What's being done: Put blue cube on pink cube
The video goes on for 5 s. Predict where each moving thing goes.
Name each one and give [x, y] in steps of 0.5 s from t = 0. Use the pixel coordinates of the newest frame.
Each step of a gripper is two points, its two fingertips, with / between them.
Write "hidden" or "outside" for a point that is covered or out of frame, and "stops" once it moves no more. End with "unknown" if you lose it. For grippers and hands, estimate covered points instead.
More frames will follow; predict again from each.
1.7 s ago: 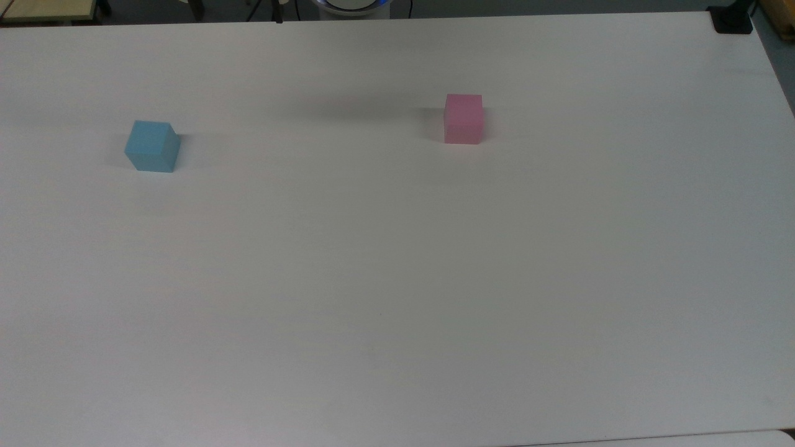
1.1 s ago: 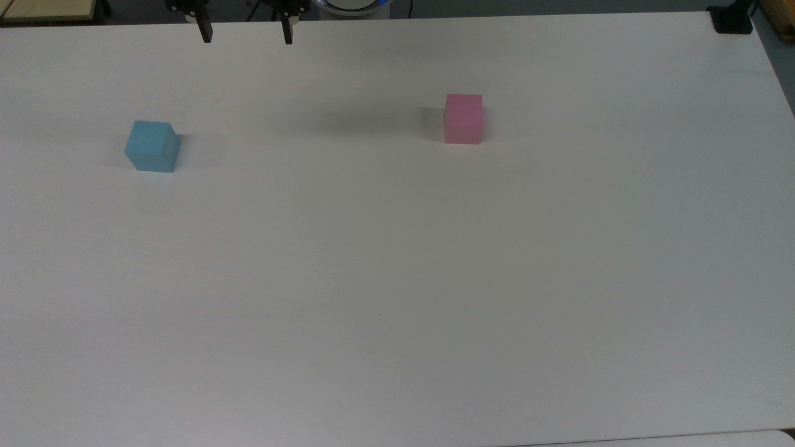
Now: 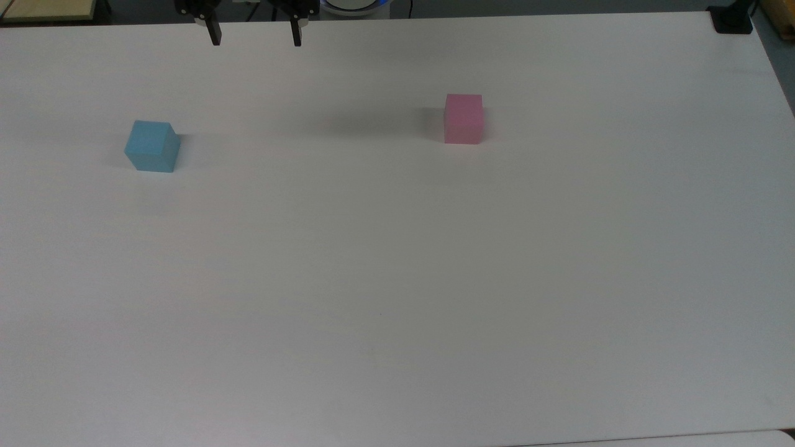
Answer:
black robot gripper: [216, 45]/[298, 45] [213, 44]/[295, 45] [212, 43]/[294, 45] [213, 43]/[294, 45] [217, 43]/[297, 45] [205, 41]/[287, 45] [185, 35]/[267, 43] [136, 31]/[212, 41] [126, 69]/[194, 80] [120, 109]/[181, 123] [119, 127]/[178, 142]

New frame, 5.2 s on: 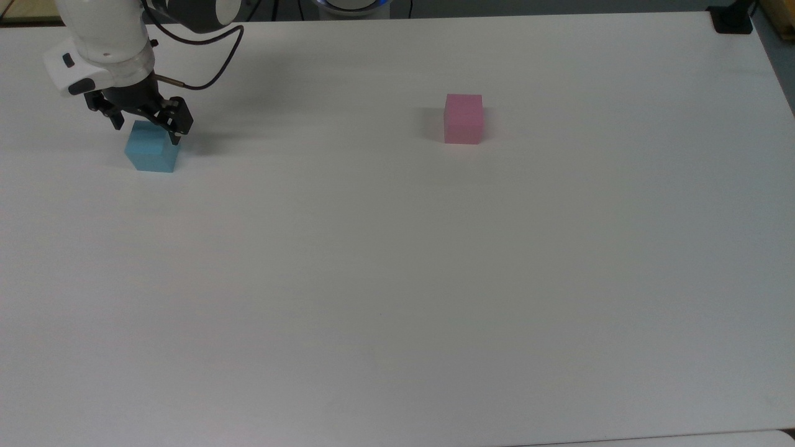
blue cube: [153, 147] [153, 147] [150, 147] [149, 142] [163, 93] [245, 49] [325, 49] [398, 62] [452, 73] [467, 87] [468, 91]
black robot gripper: [118, 128]/[175, 144] [120, 134]/[174, 149] [129, 137]/[165, 151] [126, 131]/[163, 146] [139, 79]/[180, 94] [218, 38]/[265, 48] [299, 40]/[345, 48] [374, 58]/[418, 59] [431, 71]/[472, 69] [447, 86]/[486, 84] [448, 90]/[488, 88]

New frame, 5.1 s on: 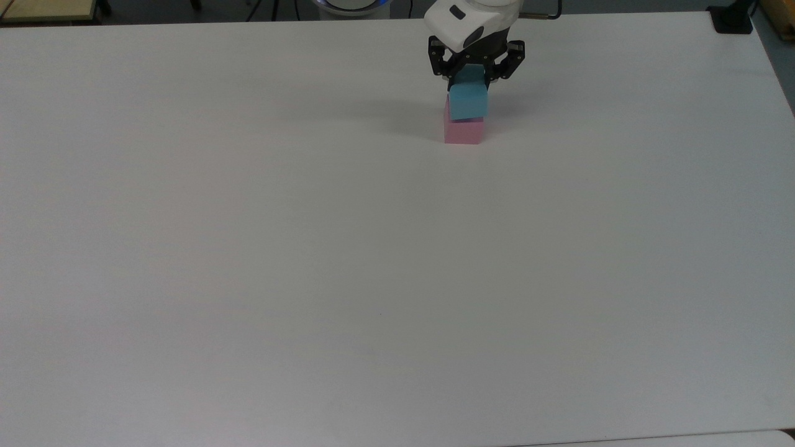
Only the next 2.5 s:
black robot gripper: [448, 91]/[488, 88] [446, 93]/[486, 92] [438, 89]/[493, 95] [390, 67]/[453, 82] [273, 20]/[348, 35] [211, 5]/[292, 10]

